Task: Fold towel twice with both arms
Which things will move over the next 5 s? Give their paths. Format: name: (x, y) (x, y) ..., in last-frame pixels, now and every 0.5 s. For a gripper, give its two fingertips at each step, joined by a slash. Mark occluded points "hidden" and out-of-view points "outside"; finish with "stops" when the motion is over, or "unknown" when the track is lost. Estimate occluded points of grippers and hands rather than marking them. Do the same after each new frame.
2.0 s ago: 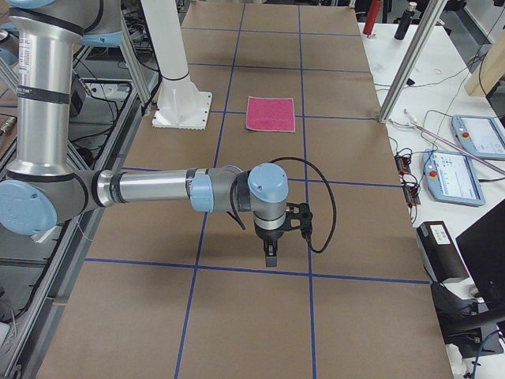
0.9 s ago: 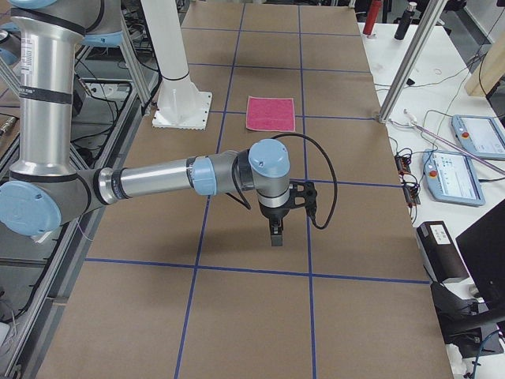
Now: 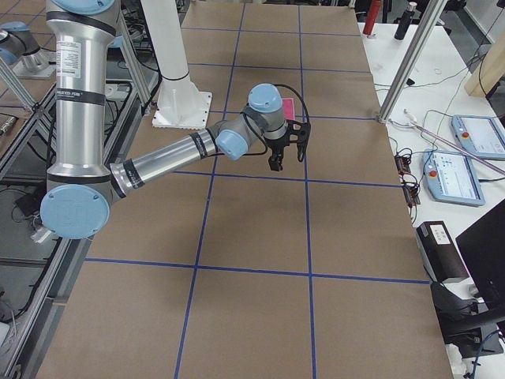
robot's left gripper: (295, 1)/(288, 6) (284, 26)/(282, 28) (271, 56)/(273, 57) (251, 78)/(254, 79) (242, 92)/(245, 93) (242, 97)/(246, 99) (246, 98)/(249, 99) (247, 98)/(250, 100) stops
robot's right gripper: (287, 149)/(281, 171) (278, 119)/(269, 138) (270, 106)/(258, 124) (258, 106)/(247, 123) (255, 104)/(245, 121) (257, 110)/(248, 124) stops

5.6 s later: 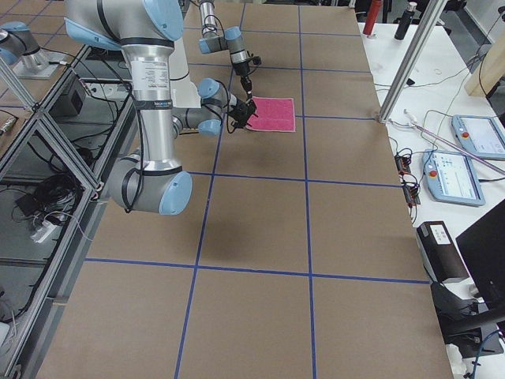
robot's right gripper: (257, 117)/(251, 126) (259, 119)/(252, 127) (259, 123)/(252, 131) (257, 125)/(249, 134) (254, 124)/(247, 133) (251, 124)/(244, 132) (249, 126)/(246, 129) (249, 123)/(249, 123) (245, 110)/(245, 110) (247, 112)/(247, 112) (257, 119)/(257, 119)

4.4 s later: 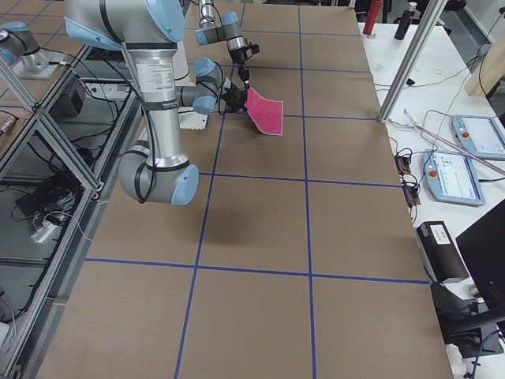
robot's left gripper: (247, 92)/(247, 92) (258, 99)/(258, 99) (263, 99)/(263, 99) (267, 97)/(268, 97) (272, 98)/(272, 98) (273, 99)/(273, 99) (272, 98)/(276, 98) (267, 97)/(274, 98) (263, 98)/(269, 99) stops
robot's right gripper: (246, 110)/(246, 110) (256, 119)/(256, 119) (265, 120)/(265, 120) (269, 122)/(269, 122) (270, 124)/(270, 124) (271, 124)/(271, 124) (282, 114)/(275, 122) (293, 112)/(281, 128) (305, 127)/(298, 143) (318, 152)/(321, 170) (324, 201)/(334, 225)

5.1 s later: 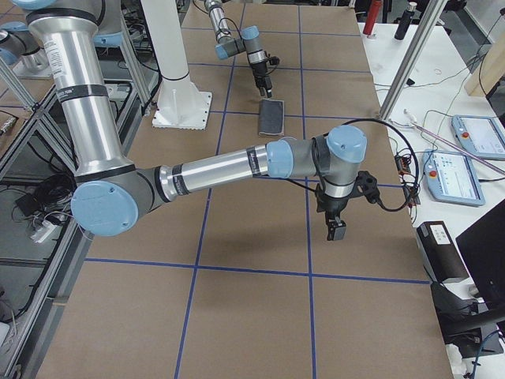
robot's right gripper: (320, 214)/(330, 239) (307, 233)/(313, 263) stops

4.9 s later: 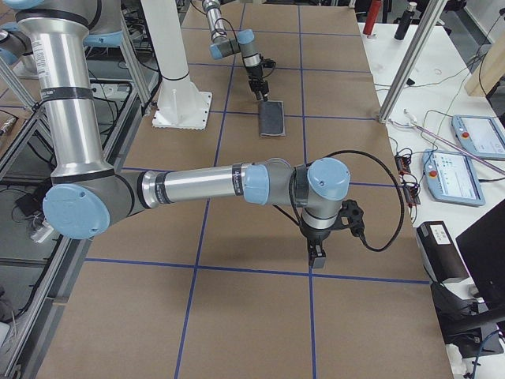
pink and grey towel: (271, 118) (271, 118) (271, 118) (271, 118) (271, 118) (271, 110) (270, 105) (269, 104) (269, 103) (270, 106) (269, 108)
robot's left gripper: (259, 102)/(265, 104) (259, 103)/(265, 104) (259, 103)/(264, 105) (260, 104)/(264, 105) (260, 104)/(263, 105) (263, 99)/(263, 99) (266, 84)/(267, 84) (268, 83)/(268, 83) (266, 92)/(266, 92) (266, 100)/(266, 100) (263, 107)/(263, 107)

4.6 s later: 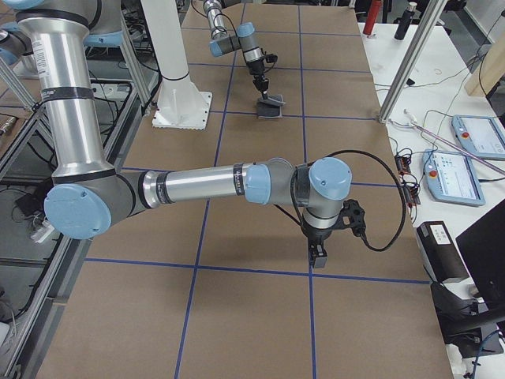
robot's left gripper: (265, 101)/(265, 101) (262, 107)/(262, 107) (261, 109)/(263, 110) (261, 99)/(263, 104) (275, 67)/(273, 76) (289, 26)/(284, 35) (286, 4)/(281, 12) outside/(274, 4) outside/(270, 1) stops
robot's right gripper: (308, 233)/(314, 263) (308, 233)/(313, 263) (308, 233)/(313, 263) (304, 237)/(309, 267) (287, 252)/(290, 282) (282, 261)/(285, 291) (284, 259)/(285, 289) (285, 254)/(287, 284) stops

